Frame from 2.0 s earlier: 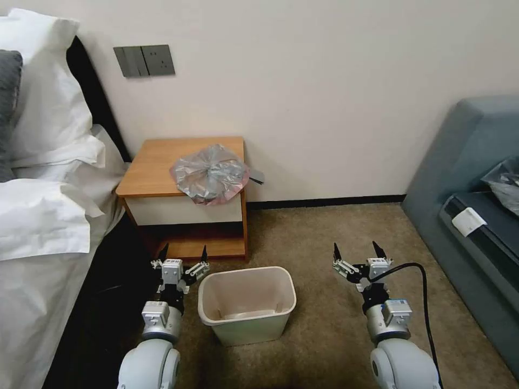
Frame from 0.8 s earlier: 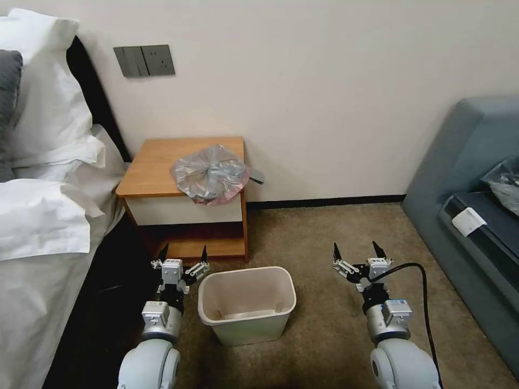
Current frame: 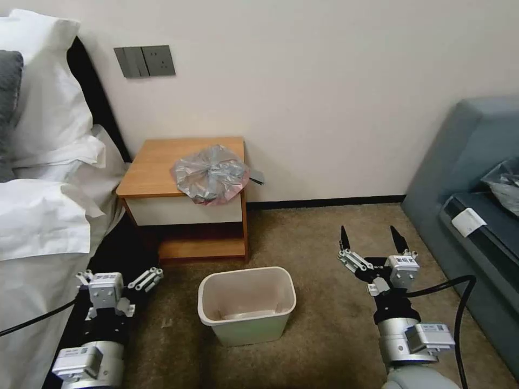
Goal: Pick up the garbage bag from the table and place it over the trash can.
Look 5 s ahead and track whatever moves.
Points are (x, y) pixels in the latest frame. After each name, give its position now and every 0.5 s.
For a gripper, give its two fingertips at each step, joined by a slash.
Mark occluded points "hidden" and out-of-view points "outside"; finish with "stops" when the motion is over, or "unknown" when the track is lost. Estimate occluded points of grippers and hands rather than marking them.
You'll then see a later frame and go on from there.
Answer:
gray garbage bag with pink rim: (211, 174) (211, 174) (211, 174) (211, 174) (211, 174) (211, 174) (212, 175) (212, 184) (216, 215) (217, 248) (201, 262)
robot's left gripper: (103, 246)/(156, 244) (107, 253)/(158, 250) (94, 251)/(149, 247) (85, 249)/(142, 245) (80, 251)/(138, 246) (77, 249)/(137, 244) (76, 251)/(137, 246) (78, 250)/(138, 245) (80, 248)/(140, 244) (82, 248)/(142, 244) (71, 239)/(130, 231)
robot's right gripper: (391, 229)/(343, 229) (351, 230)/(318, 224) (298, 209)/(288, 186) (259, 194)/(256, 168) (254, 186)/(252, 160) (254, 184)/(252, 165) (254, 178)/(253, 172) (258, 174)/(258, 174) (255, 199)/(255, 199) (230, 216)/(230, 216) (200, 212)/(200, 212)

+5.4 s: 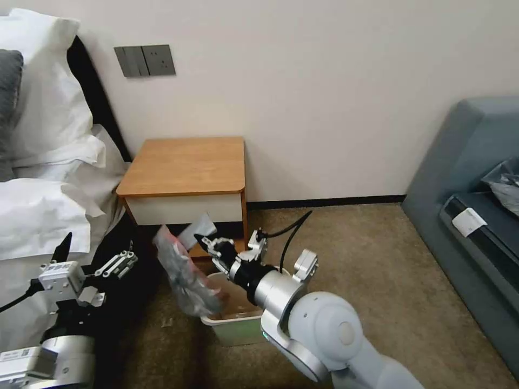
gray garbage bag with pink rim: (188, 272) (214, 301) (209, 311) (208, 314) (206, 314) (206, 314) (206, 314) (206, 314) (210, 313) (213, 312) (220, 311)
robot's left gripper: (71, 234)/(129, 226) (81, 236)/(137, 229) (90, 240)/(144, 234) (98, 244)/(150, 240) (101, 244)/(152, 241) (108, 250)/(158, 248) (148, 287)/(190, 283) (153, 301)/(194, 292) (162, 303)/(192, 295) (163, 308)/(196, 299) (170, 305)/(203, 297)
robot's right gripper: (195, 238)/(195, 238) (220, 261)/(219, 261) (240, 271)/(240, 271) (253, 287)/(253, 287) (270, 294)/(257, 287) (287, 283)/(262, 271) (311, 264)/(287, 249) (312, 269)/(289, 254) (310, 272)/(287, 256) stops

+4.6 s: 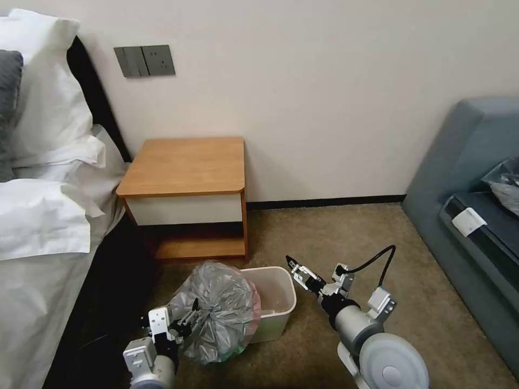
gray garbage bag with pink rim: (214, 312) (221, 310) (226, 310) (228, 306) (226, 301) (222, 296) (218, 289) (214, 281) (209, 273) (207, 272) (204, 273)
cream plastic trash can: (247, 306) (247, 306) (247, 306) (247, 306) (245, 301) (243, 294) (241, 286) (239, 278) (236, 271) (232, 269) (226, 268)
robot's left gripper: (164, 308)/(197, 299) (171, 305)/(204, 296) (177, 300)/(208, 294) (184, 300)/(214, 293) (192, 299)/(207, 296) (201, 295)/(203, 295) (192, 269)/(195, 268) (189, 262)/(191, 261) (187, 258)/(189, 258) (185, 257)/(187, 256) (179, 260)/(182, 260)
robot's right gripper: (311, 274)/(288, 258) (312, 275)/(288, 259) (312, 276)/(289, 260) (314, 278)/(291, 262) (314, 278)/(291, 262) (314, 271)/(289, 256) (278, 258)/(247, 262) (260, 251)/(228, 259) (244, 250)/(213, 259) (233, 252)/(215, 258) (225, 252)/(224, 252)

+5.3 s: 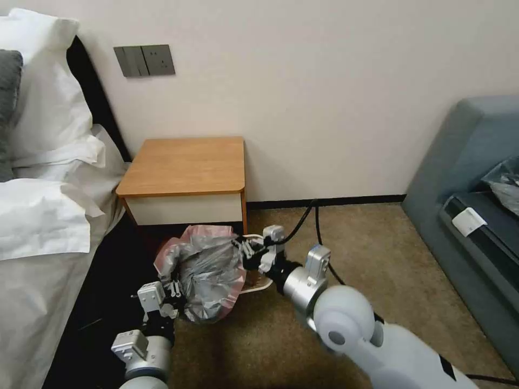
gray garbage bag with pink rim: (203, 273) (212, 260) (219, 254) (218, 251) (221, 251) (217, 252) (214, 252) (209, 252) (203, 247) (200, 239) (199, 233)
cream plastic trash can: (223, 267) (231, 268) (229, 261) (225, 257) (227, 258) (223, 258) (219, 258) (215, 257) (210, 251) (210, 248) (210, 246)
robot's left gripper: (173, 265)/(176, 264) (181, 263)/(184, 262) (180, 255)/(183, 255) (175, 252)/(177, 251) (177, 250)/(180, 250) (180, 251)/(182, 250) (174, 250)/(176, 249) (165, 257)/(167, 256) (162, 256)/(164, 255) (164, 253)/(165, 251) (165, 251)/(167, 249)
robot's right gripper: (228, 237)/(228, 237) (240, 202)/(240, 202) (261, 205)/(261, 205) (265, 206)/(262, 207) (280, 207)/(262, 211) (288, 206)/(260, 213) (289, 209)/(262, 216) (288, 201)/(261, 204) (284, 207)/(257, 205) (274, 266)/(247, 266) (250, 261)/(229, 262)

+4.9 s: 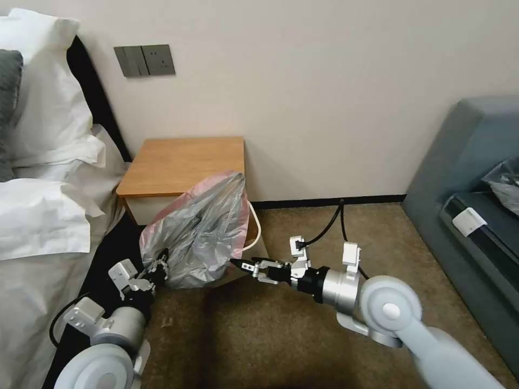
gray garbage bag with pink rim: (198, 233) (200, 233) (201, 233) (203, 233) (203, 231) (204, 230) (203, 229) (205, 229) (211, 229) (217, 229) (219, 229)
cream plastic trash can: (209, 246) (211, 246) (212, 246) (212, 246) (211, 242) (209, 238) (207, 235) (210, 236) (217, 237) (224, 238) (226, 238)
robot's left gripper: (165, 251)/(166, 249) (167, 251)/(168, 249) (168, 252)/(170, 250) (168, 253)/(170, 252) (166, 251)/(167, 250) (160, 245)/(161, 243) (160, 244)/(161, 243) (162, 245)/(163, 243) (171, 247)/(172, 245) (175, 247)/(177, 245) (177, 246)/(178, 244)
robot's right gripper: (256, 260)/(235, 261) (235, 260)/(220, 258) (226, 261)/(222, 260) (222, 261)/(222, 261) (227, 259)/(227, 259) (239, 270)/(239, 270) (258, 256)/(255, 257) (285, 221)/(272, 225) (279, 207)/(268, 203) (271, 202)/(263, 196) (263, 198)/(258, 194)

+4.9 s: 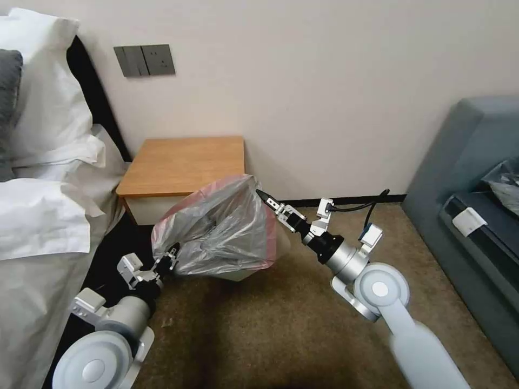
gray garbage bag with pink rim: (219, 229) (220, 229) (220, 231) (219, 232) (220, 231) (222, 231) (220, 235) (217, 241) (225, 255) (225, 259) (228, 260)
cream plastic trash can: (225, 237) (226, 238) (227, 240) (228, 243) (230, 240) (233, 234) (228, 236) (220, 243) (226, 259) stops
robot's right gripper: (265, 198)/(259, 194) (261, 195)/(260, 194) (261, 190)/(261, 190) (269, 178)/(269, 178) (271, 192)/(271, 192) (279, 205)/(279, 205) (285, 205)/(281, 206) (312, 178)/(296, 183) (252, 185)/(234, 215) (215, 201)/(201, 226) (214, 216)/(209, 225)

